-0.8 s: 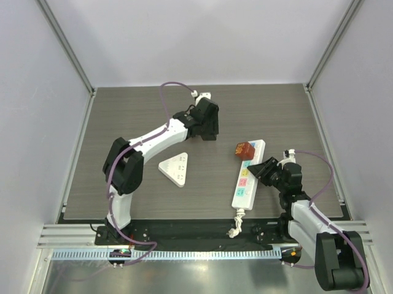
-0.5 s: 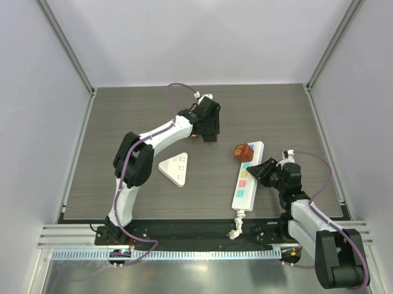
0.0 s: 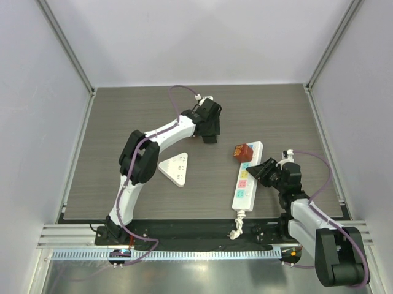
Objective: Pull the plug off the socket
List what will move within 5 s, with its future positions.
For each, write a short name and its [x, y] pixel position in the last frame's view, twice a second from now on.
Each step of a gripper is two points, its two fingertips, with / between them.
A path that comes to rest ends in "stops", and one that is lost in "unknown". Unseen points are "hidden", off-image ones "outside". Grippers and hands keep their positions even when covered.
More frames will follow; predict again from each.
dark red cube plug: [243, 153] [242, 153] [241, 153] [239, 155] [239, 156] [239, 156] [238, 156] [235, 156] [231, 156] [230, 156] [234, 156]
black cube plug: [210, 136] [209, 135] [206, 136] hidden hidden [201, 139] [198, 140] stops
robot's left gripper: [204, 133]/[216, 133] [202, 133]/[217, 132] [203, 128]/[220, 127] [225, 148]/[244, 150] [226, 155]/[245, 155] [234, 159]/[246, 159] [231, 162]/[243, 161] [231, 163]/[242, 161] stops

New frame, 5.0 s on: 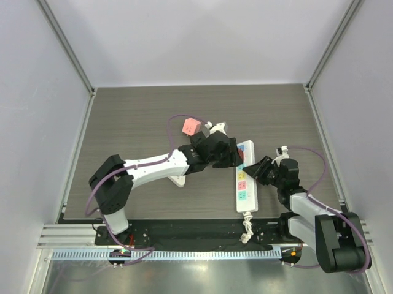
white power strip with colored sockets: [246, 176] [247, 175] [247, 175] [247, 176] [247, 174] [246, 163] [244, 140] [248, 140] stops
dark red cube plug: [235, 156] [227, 146] [219, 132] [216, 130] [212, 132] [207, 133] stops
black cube plug: [198, 140] hidden [199, 142] [196, 143] [190, 144] stops
robot's left gripper: [230, 163]/[242, 161] [225, 156]/[237, 156] [216, 127]/[228, 124] [213, 136]/[225, 134] [205, 127]/[223, 123] [189, 151]/[207, 148] [162, 173]/[178, 172] [152, 184]/[169, 180] [151, 183]/[167, 177] [164, 186]/[174, 183] [174, 185]/[178, 183]
robot's right gripper: [243, 169]/[248, 172] [246, 167]/[250, 169] [245, 168]/[250, 171] [245, 168]/[250, 171] [245, 168]/[249, 170] [246, 154]/[251, 157] [243, 133]/[247, 136] [245, 131]/[259, 139] [251, 137]/[268, 143] [244, 165]/[252, 167] [244, 167]/[251, 173]

